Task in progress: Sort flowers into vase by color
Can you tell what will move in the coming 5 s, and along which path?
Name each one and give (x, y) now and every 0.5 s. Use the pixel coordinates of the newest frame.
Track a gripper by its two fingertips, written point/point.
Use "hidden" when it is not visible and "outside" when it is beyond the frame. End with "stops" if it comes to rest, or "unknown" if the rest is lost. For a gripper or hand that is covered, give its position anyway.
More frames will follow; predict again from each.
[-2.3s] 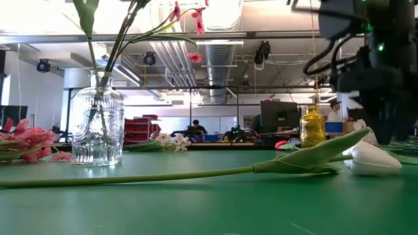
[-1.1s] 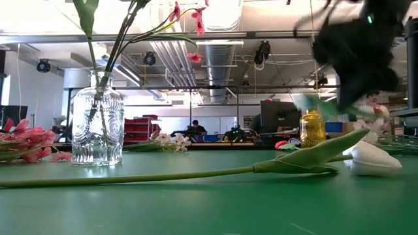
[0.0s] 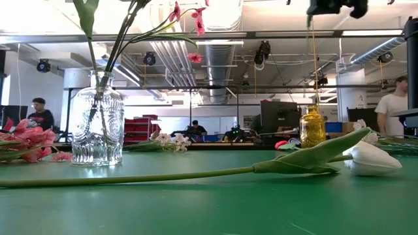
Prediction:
white tulip: (310, 36) (315, 49) (312, 52) (306, 64) (306, 72) (303, 80) (295, 78) stops
robot's right gripper: (307, 15)/(307, 15) (312, 26)/(313, 26) (309, 28)/(310, 28) (302, 38)/(302, 38) (300, 47)/(305, 47) (300, 56)/(312, 55) (298, 59)/(315, 59) (293, 60)/(309, 65) (293, 67)/(309, 76) (327, 90)/(347, 98) (401, 116)/outside

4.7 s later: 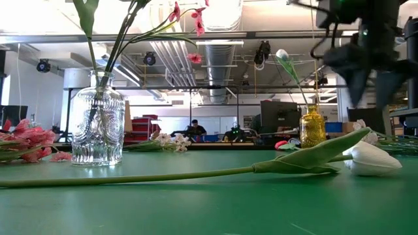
bunch of small white flowers: (387, 138) (387, 138) (387, 138) (388, 140) (389, 142) (374, 142) (363, 137) (330, 103) (290, 55) (299, 48) (304, 51)
robot's right gripper: (360, 106)/(383, 109) (399, 122)/outside (380, 127)/(400, 122) (394, 145)/(417, 139) (393, 157)/(417, 149) (370, 154)/(384, 152) (375, 151)/(376, 151) (322, 105)/(323, 106) (281, 42)/(282, 43) (299, 34)/(300, 35) (313, 30)/(314, 30)

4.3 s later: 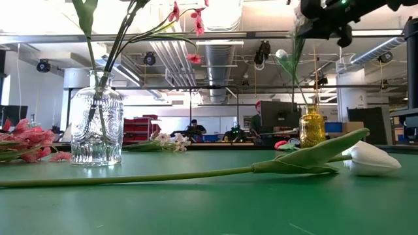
bunch of small white flowers: (298, 47) (302, 50) (306, 53) (310, 55) (310, 60) (311, 68) (313, 75) (313, 82) (312, 85) stops
robot's right gripper: (296, 38)/(297, 39) (307, 30)/(308, 30) (313, 30)/(314, 30) (307, 34)/(308, 34) (304, 38)/(307, 39) (303, 45)/(313, 46) (302, 52)/(319, 54) (307, 60)/(328, 64) (306, 58)/(326, 66) (308, 61)/(328, 74) (311, 71)/(331, 83)

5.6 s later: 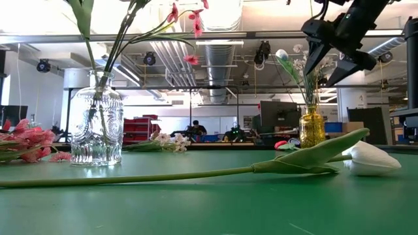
robot's left gripper: (87, 10)/outside outside outside outside outside outside outside outside outside outside outside

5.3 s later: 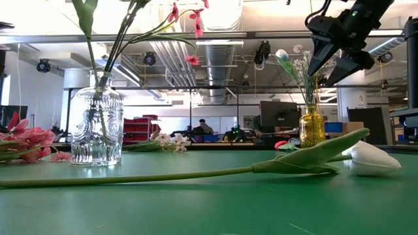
bunch of pink flowers: (20, 145) (20, 145) (22, 144) (26, 130) (34, 83) (47, 60) (57, 42) (68, 25) (73, 14) (74, 5) hidden
robot's left gripper: outside outside outside outside outside (21, 49)/(21, 49) (59, 31)/(59, 31) (84, 17)/(84, 17) outside outside outside

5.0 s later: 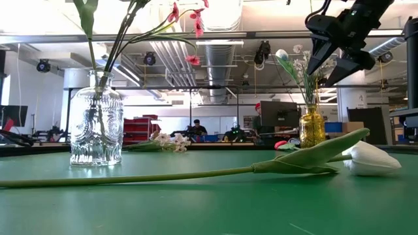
bunch of pink flowers: hidden hidden (122, 10) (121, 22) (119, 27) (117, 29) (115, 29) (114, 29) stops
clear glass vase: (97, 121) (97, 121) (97, 121) (97, 121) (97, 121) (97, 121) (97, 121) (98, 121) (102, 121) (105, 121) (107, 121)
robot's right gripper: (311, 75)/(329, 87) (309, 74)/(328, 86) (308, 73)/(326, 86) (304, 71)/(323, 84) stops

